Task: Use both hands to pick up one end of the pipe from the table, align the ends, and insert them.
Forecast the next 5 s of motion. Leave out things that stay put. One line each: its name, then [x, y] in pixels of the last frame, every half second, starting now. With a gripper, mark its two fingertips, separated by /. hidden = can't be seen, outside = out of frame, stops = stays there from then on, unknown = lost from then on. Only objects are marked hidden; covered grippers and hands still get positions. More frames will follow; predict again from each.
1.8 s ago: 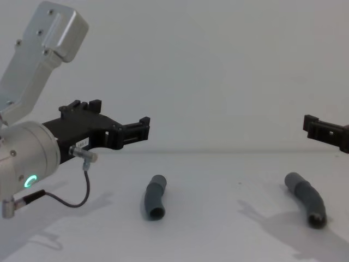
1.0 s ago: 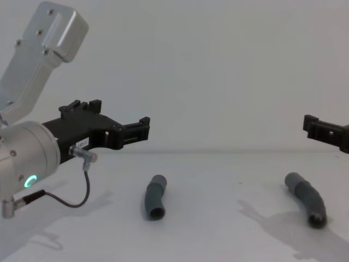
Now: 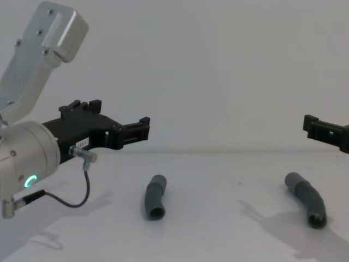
robot's left gripper: [100, 104]/[145, 122] [100, 104]/[145, 122] [99, 105]/[145, 123] [106, 108]/[150, 122] [125, 132]/[167, 145] [130, 151]/[171, 165] [126, 162]/[168, 175] [130, 177]/[172, 189] [130, 186]/[171, 197] [132, 188]/[170, 198] [132, 190]/[167, 199]

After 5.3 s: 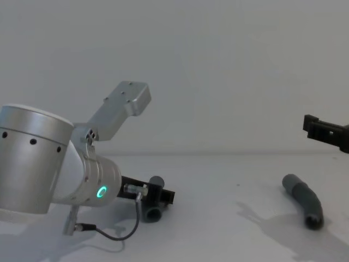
gray corrugated pipe with white connector: [153, 198] [151, 198] [150, 198] [150, 198] [151, 197] [151, 197] [152, 196] [158, 186] [170, 167] [184, 146] [189, 127]
robot's left gripper: [133, 190]/[166, 199] [135, 191]/[163, 199] [137, 192]/[161, 198] [139, 192]/[159, 198] [140, 193]/[157, 197] [141, 193]/[156, 197] [143, 192]/[157, 196] [157, 179]/[169, 185] [175, 159]/[186, 166] [194, 137]/[203, 146] [206, 119]/[212, 130]

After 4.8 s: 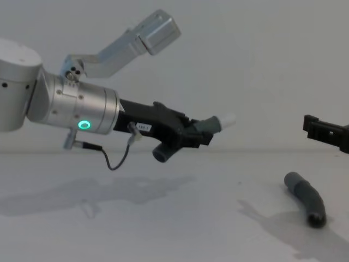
gray corrugated pipe with white connector: [192, 134] [185, 117] [176, 110] [165, 111] [156, 111] stops
robot's left gripper: [202, 127]/[210, 137] [204, 108]/[207, 121] [186, 102]/[187, 117] [176, 104]/[177, 119] [173, 105]/[173, 120] stops
robot's right gripper: [305, 120]/outside [305, 120]/outside [305, 120]/outside [305, 120]/outside [305, 122]/outside [291, 130]/[337, 122] [275, 144]/[317, 137] [278, 164]/[317, 156] [281, 179]/[320, 172] [283, 186]/[322, 180] [283, 188]/[322, 181]

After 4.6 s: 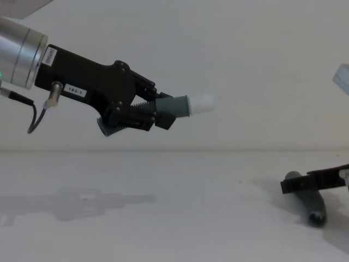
gray corrugated pipe with socket: [309, 198] [312, 197] [315, 197] [316, 197] [315, 197] [315, 197] [315, 197] [315, 197] [315, 197] [319, 193] [331, 176]
robot's right gripper: [283, 187]/[322, 180] [284, 188]/[321, 182] [292, 187]/[312, 183] [298, 186]/[308, 184] [298, 186]/[308, 184] [298, 186]/[308, 184] [298, 186]/[308, 184] [298, 186]/[308, 184] [298, 186]/[308, 184] [301, 182]/[310, 180] [309, 165]/[318, 160]

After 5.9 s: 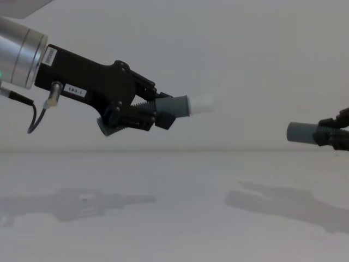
gray corrugated pipe with socket: [342, 140] [334, 134] [327, 129] [320, 123] [314, 123] [303, 117] [292, 112] [287, 109] stops
robot's right gripper: [315, 136]/[319, 127] [312, 129]/[314, 119] [301, 119]/[301, 108] [292, 125]/[292, 115] [285, 122]/[285, 112] [271, 114]/[271, 103] [264, 111]/[263, 100] [258, 107]/[258, 96] [259, 109]/[258, 98] stops

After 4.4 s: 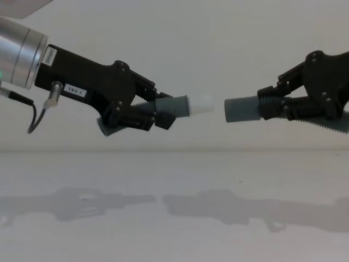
gray corrugated pipe with socket: [288, 111] [288, 111] [288, 109] [287, 108] [288, 93] [285, 94] [278, 95] [272, 97] [269, 99] [267, 102] [266, 102]
robot's right gripper: [259, 109]/[259, 99] [260, 110]/[259, 99] [260, 110]/[259, 100] [259, 106]/[257, 95] [262, 92]/[260, 81] [259, 95]/[256, 83] [252, 96]/[249, 85] [245, 96]/[242, 84] [241, 101]/[238, 89] [240, 103]/[237, 91] [240, 104]/[236, 92]

